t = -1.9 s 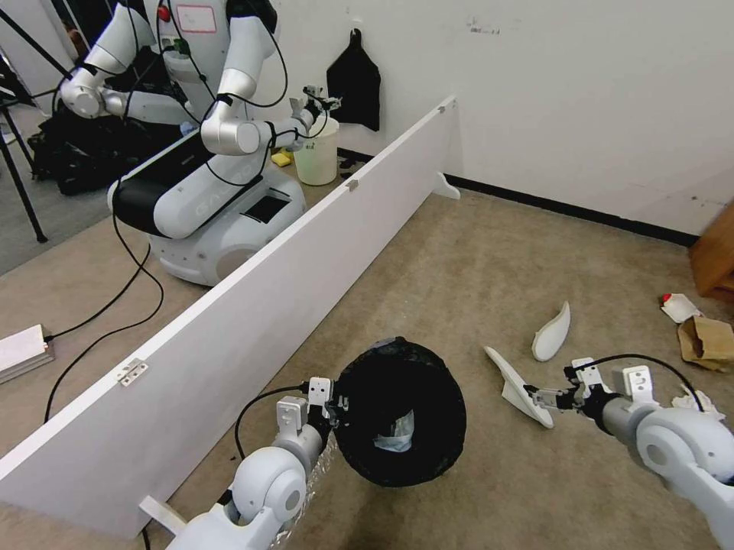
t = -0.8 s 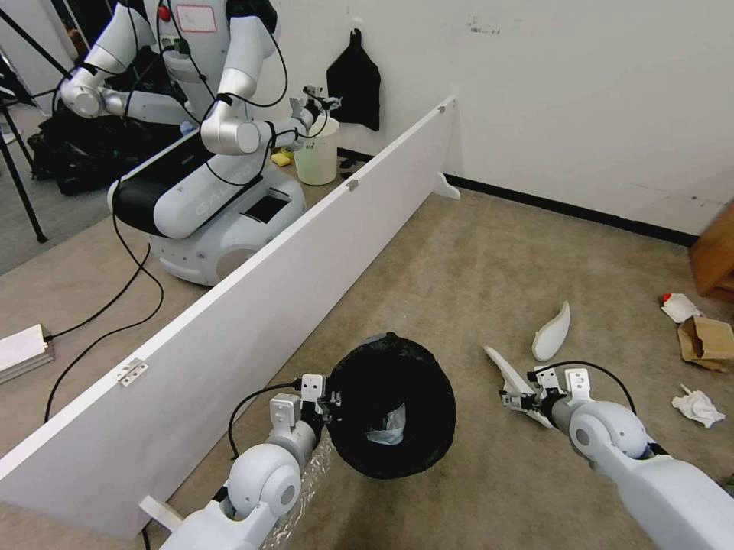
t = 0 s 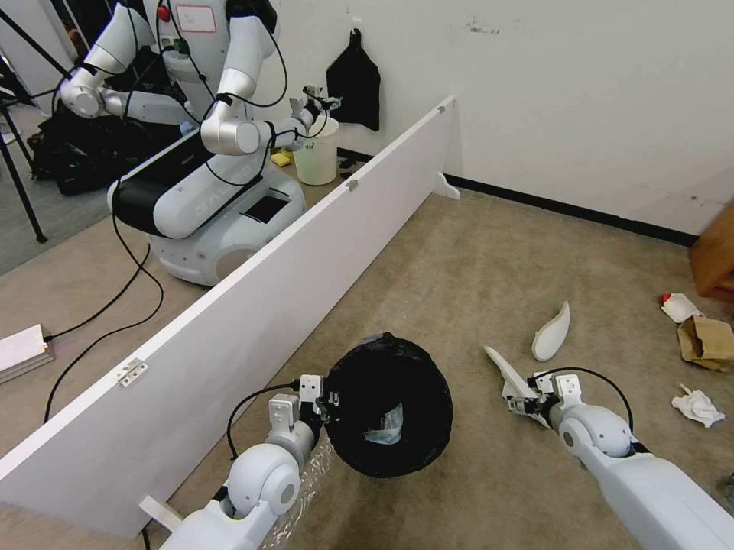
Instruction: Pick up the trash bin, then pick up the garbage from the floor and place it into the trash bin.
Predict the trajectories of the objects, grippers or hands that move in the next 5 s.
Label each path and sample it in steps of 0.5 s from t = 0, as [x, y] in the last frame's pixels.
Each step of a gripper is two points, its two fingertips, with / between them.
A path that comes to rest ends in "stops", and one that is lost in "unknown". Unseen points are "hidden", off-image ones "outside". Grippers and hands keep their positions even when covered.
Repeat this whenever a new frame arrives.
white slipper: [518, 390] [518, 390] [518, 390] [518, 390] [518, 390] [518, 390] [518, 390] [518, 390] [518, 389] [520, 390] [538, 380]
robot's right gripper: [548, 392]/[507, 396] [555, 393]/[514, 396] [561, 393]/[519, 396] [557, 392]/[516, 395] [552, 390]/[512, 394] [561, 390]/[520, 394] [568, 384]/[526, 390] [543, 375]/[504, 382] [513, 369]/[494, 373] [514, 385]/[513, 385] [531, 381]/[531, 381]

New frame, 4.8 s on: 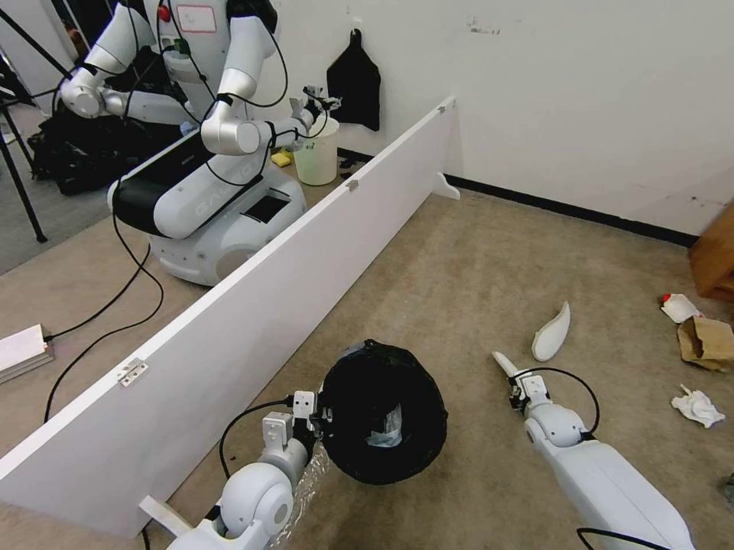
black-lined trash bin: [382, 412] [389, 410] [405, 404] [437, 394] [478, 375] [493, 384] [508, 394] [518, 397] [520, 392] stops
white slipper: [524, 392] [559, 362] [583, 320] [586, 264] [555, 218] [531, 240] [507, 263] [494, 271] [500, 258] [505, 245] [506, 231]
crumpled pale blue wrapper: [388, 429] [393, 427] [408, 425] [441, 420] [486, 407] [494, 414] [501, 421] [509, 426] [518, 427] [530, 425] [529, 425]
robot's left gripper: [332, 401]/[332, 401] [339, 390]/[339, 390] [360, 385]/[360, 385] [390, 374]/[390, 374] [430, 361]/[430, 361] [468, 354]/[468, 354] [470, 352]/[470, 352] [460, 348]/[461, 348] [460, 367]/[461, 367] [460, 372]/[461, 372] [459, 374]/[459, 374]
robot's right gripper: [522, 387]/[522, 387] [559, 365]/[558, 366] [609, 321]/[608, 321] [604, 249]/[604, 249] [567, 211]/[567, 211] [539, 217]/[539, 217] [516, 267]/[516, 267] [509, 282]/[509, 282] [519, 267]/[519, 267] [523, 249]/[523, 249] [519, 239]/[519, 239]

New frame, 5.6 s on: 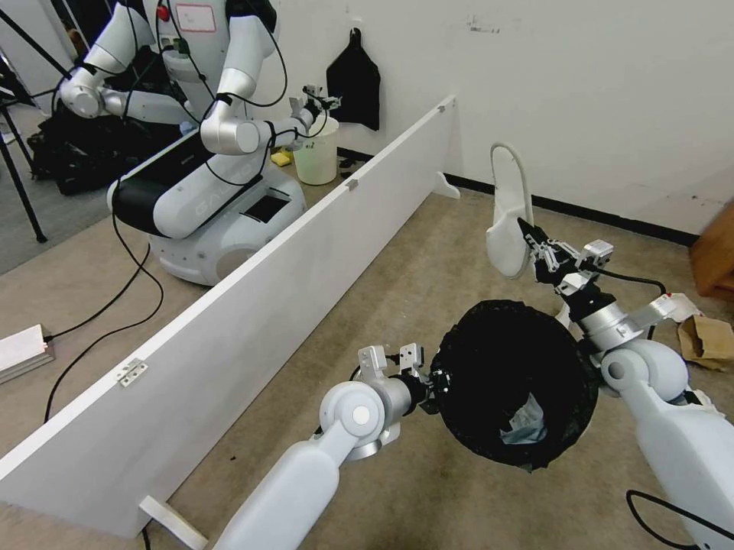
black-lined trash bin: [515, 385] [503, 384] [491, 379] [497, 365] [502, 351] [496, 340] [486, 338] [483, 338] [480, 334] [466, 330] [436, 336]
white slipper: [509, 214] [520, 204] [531, 186] [502, 217] [473, 249] [461, 275] [461, 287] [459, 319] [453, 351] [442, 351] [415, 357]
crumpled pale blue wrapper: [524, 423] [513, 421] [500, 414] [509, 400] [518, 386] [513, 377] [502, 374] [494, 370] [494, 362] [486, 359] [456, 366]
robot's left gripper: [456, 374]/[456, 374] [447, 375]/[447, 375] [437, 372]/[438, 372] [439, 363]/[439, 363] [453, 343]/[453, 343] [441, 342]/[441, 342] [432, 338]/[432, 338] [430, 337]/[430, 337] [428, 331]/[428, 331] [411, 338]/[411, 338] [387, 342]/[387, 342]
robot's right gripper: [525, 222]/[525, 222] [536, 210]/[536, 210] [551, 195]/[550, 195] [516, 210]/[516, 210] [482, 255]/[482, 255] [479, 277]/[479, 278] [479, 294]/[479, 294] [484, 295]/[472, 307] [495, 291]/[464, 322] [525, 240]/[485, 272] [600, 182]/[549, 210]

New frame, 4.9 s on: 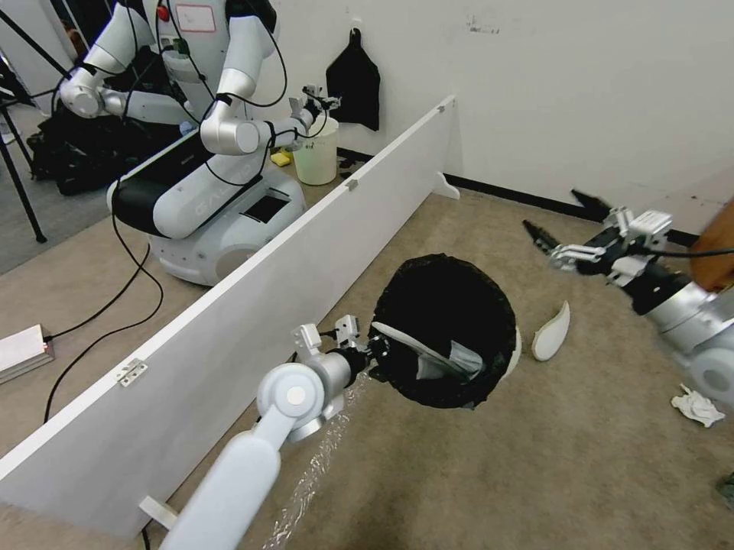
black-lined trash bin: [444, 331] [425, 347] [417, 356] [424, 359] [421, 370] [423, 360] [421, 361] [418, 359] [415, 358] stops
white slipper: [422, 353] [403, 366] [397, 372] [401, 374] [393, 380] [396, 370] [393, 371] [391, 370] [389, 369] stops
crumpled pale blue wrapper: [464, 361] [442, 375] [431, 383] [438, 383] [429, 392] [430, 380] [429, 382] [426, 381] [422, 380] [419, 377] [418, 375]
robot's left gripper: [392, 339]/[392, 339] [370, 355]/[370, 354] [366, 360]/[367, 360] [373, 356]/[374, 356] [367, 360]/[367, 360] [368, 350]/[368, 350] [366, 353]/[366, 353] [363, 353]/[363, 353] [362, 349]/[363, 349] stops
robot's right gripper: [588, 188]/[538, 217] [650, 190]/[589, 213] [688, 253]/[615, 274] outside/[663, 315] outside/[685, 331] outside/[724, 332] outside outside/[704, 327] outside/[691, 328] outside/[685, 328] outside/[682, 327]

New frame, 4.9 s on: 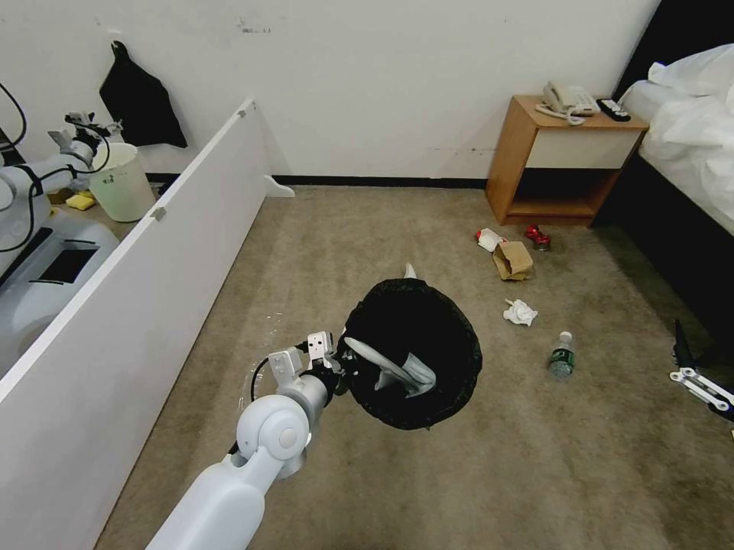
robot's right gripper: outside/[682, 327] outside/[676, 329] outside/[670, 333] outside/[671, 337] outside/[669, 337] outside/[669, 336] outside/[670, 335] outside/[667, 335] outside/[666, 334] outside/[650, 338] [641, 326]/[561, 352]

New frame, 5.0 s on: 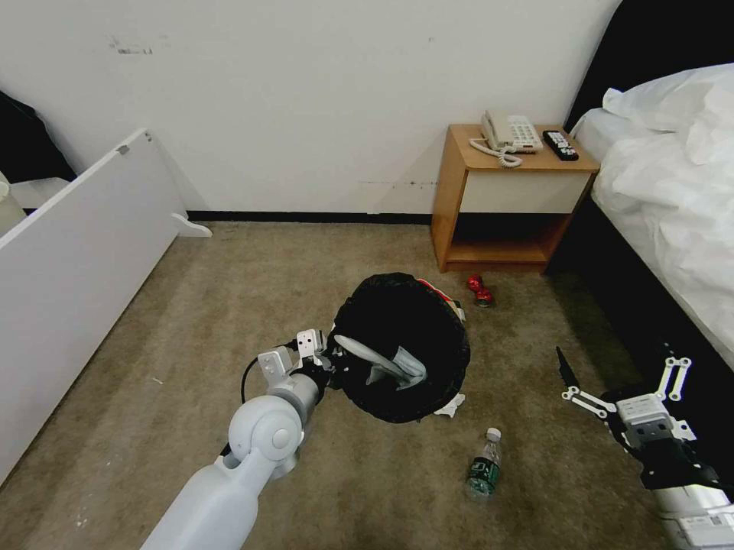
black-lined trash bin: [400, 348] [397, 349] [395, 348] [395, 349] [393, 348] [390, 347] [387, 351] [383, 356] stops
white slipper: [376, 361] [373, 362] [370, 361] [372, 362] [371, 361] [367, 360] [363, 363] [359, 368] [356, 372] [361, 369] [362, 368]
crumpled pale blue wrapper: [409, 368] [406, 369] [404, 368] [405, 369] [403, 367] [399, 366] [395, 370] [391, 374] [388, 378] [392, 375] [393, 374]
robot's left gripper: [347, 342]/[347, 342] [344, 343]/[344, 343] [342, 342]/[342, 342] [343, 343]/[344, 343] [341, 341]/[342, 341] [341, 341]/[341, 341] [334, 344]/[334, 344] [332, 351]/[332, 351] [329, 351]/[329, 351] [334, 347]/[334, 347] [336, 346]/[336, 346]
robot's right gripper: [641, 326]/[561, 352] [639, 328]/[561, 355] [642, 328]/[562, 355] [650, 326]/[569, 353] [653, 324]/[571, 348] [648, 325]/[567, 350] [648, 340]/[569, 353] [666, 322]/[591, 332] [635, 263]/[572, 276] [636, 336]/[578, 340] [646, 335]/[587, 341]

